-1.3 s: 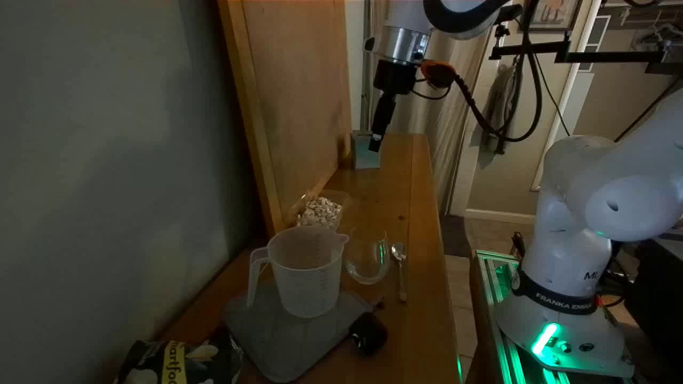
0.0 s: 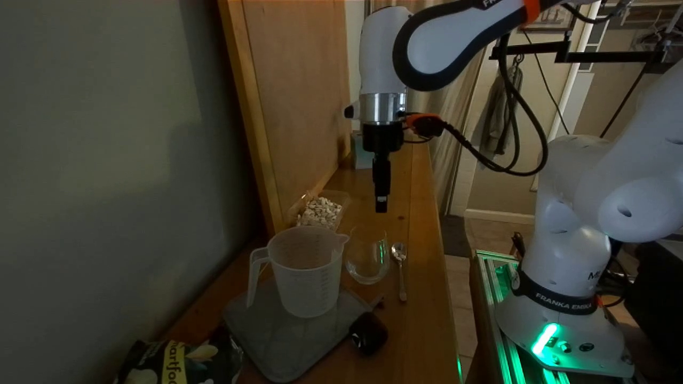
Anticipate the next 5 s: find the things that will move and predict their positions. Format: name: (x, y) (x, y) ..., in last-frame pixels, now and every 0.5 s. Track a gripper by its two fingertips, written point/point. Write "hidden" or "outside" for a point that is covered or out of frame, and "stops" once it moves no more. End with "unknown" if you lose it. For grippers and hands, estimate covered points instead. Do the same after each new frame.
clear stemless wine glass: (367, 255) (367, 255) (367, 255) (367, 255) (367, 255) (367, 255) (368, 255) (365, 252) (358, 239) (360, 224) (366, 222)
gripper: (380, 196)/(381, 211) (371, 205)/(372, 222) (371, 216)/(371, 232) (369, 223)/(369, 235) (369, 227)/(368, 236) (368, 227)/(367, 237) (367, 235)/(367, 236) (367, 236)/(367, 237) (355, 220)/(355, 221) (358, 203)/(358, 204) (366, 203)/(366, 204)

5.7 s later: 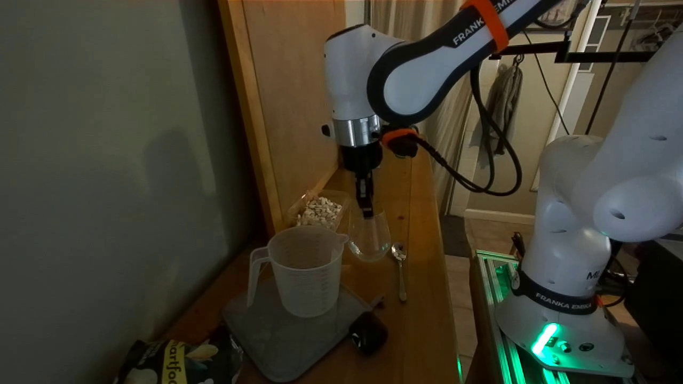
gripper: (368, 215)/(368, 216) (366, 222)/(366, 223) (367, 219)/(366, 228) (365, 207)/(362, 228) (361, 197)/(351, 218) (359, 198)/(343, 215) (360, 199)/(340, 216) (357, 203)/(330, 217) (360, 210)/(330, 223) (361, 216)/(327, 227) (359, 218)/(324, 225)

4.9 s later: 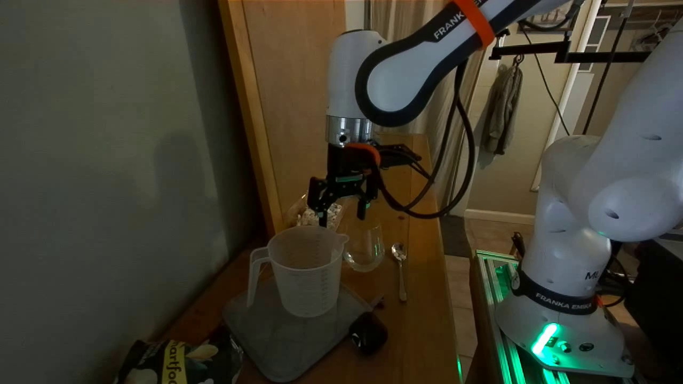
clear stemless wine glass: (364, 245) (364, 245) (363, 245) (362, 244) (361, 244) (361, 243) (366, 239) (366, 231) (359, 212) (343, 190) (324, 171)
gripper: (359, 218)/(324, 226) (359, 220)/(325, 227) (356, 229)/(333, 234) (347, 233)/(343, 234) (357, 230)/(335, 235) (352, 232)/(342, 234) (350, 234)/(348, 234) (354, 229)/(352, 230) (346, 211)/(344, 212) (332, 191)/(331, 191) (313, 170)/(311, 171)

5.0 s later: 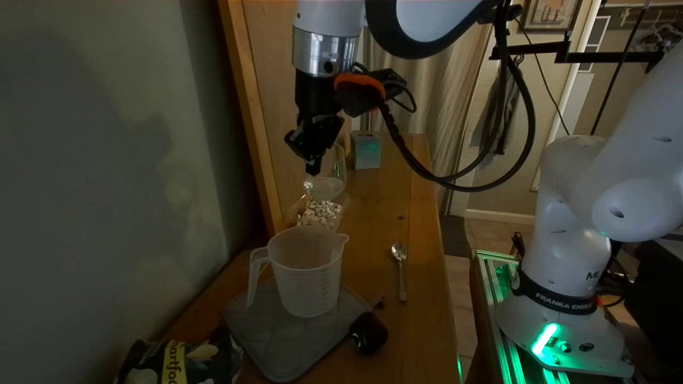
clear stemless wine glass: (324, 171) (314, 165) (312, 170) (301, 181) (280, 182) (257, 189) (253, 195) (254, 209) (247, 211) (249, 215) (249, 224)
gripper: (313, 170)/(311, 171) (302, 165)/(300, 166) (301, 170)/(299, 172) (293, 184)/(292, 185) (275, 183)/(275, 184) (257, 189)/(257, 190) (255, 193)/(255, 194) (259, 205)/(259, 206) (256, 202)/(256, 203) (262, 202)/(262, 203) (264, 209)/(264, 210)

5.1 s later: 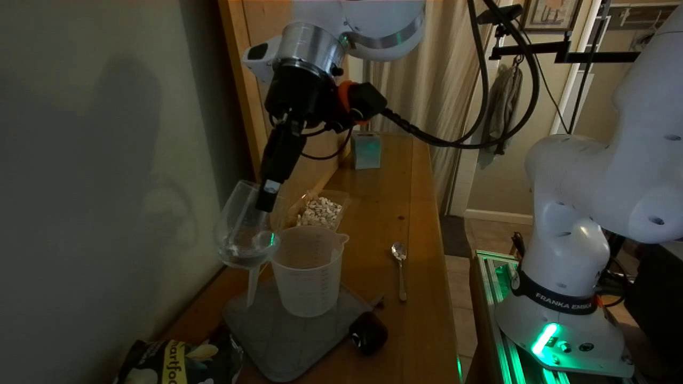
clear stemless wine glass: (249, 225) (253, 228) (250, 227) (244, 224) (246, 220) (245, 214) (244, 208) (244, 202) (244, 196) (241, 189) (243, 185)
gripper: (264, 210)/(264, 210) (269, 213)/(270, 213) (272, 214)/(272, 215) (263, 206)/(264, 206) (268, 202)/(269, 202) (270, 194)/(270, 194) (275, 190)/(277, 189) (275, 185)/(277, 184) (274, 176)/(276, 175) (274, 168)/(276, 167) (277, 167)/(278, 166)

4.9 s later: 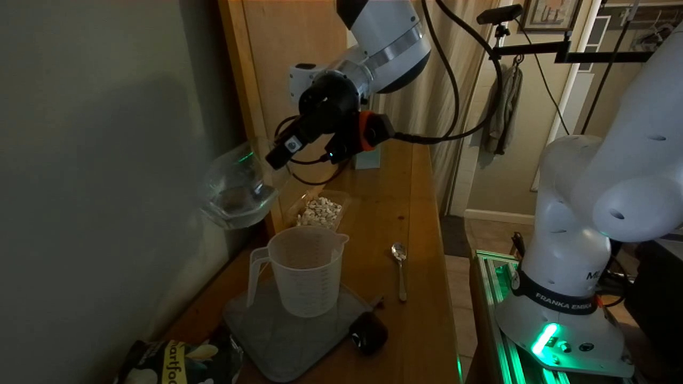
clear stemless wine glass: (242, 186) (245, 180) (246, 175) (244, 167) (242, 163) (244, 159) (242, 154) (242, 149) (242, 145) (242, 140) (241, 136)
gripper: (276, 167)/(278, 166) (279, 162)/(281, 161) (282, 158)/(284, 157) (281, 150)/(283, 148) (280, 147)/(282, 146) (283, 143)/(285, 142) (281, 138)/(283, 137) (281, 135)/(283, 134) (283, 131)/(285, 130) (283, 130)/(285, 128) (283, 122)/(285, 121)

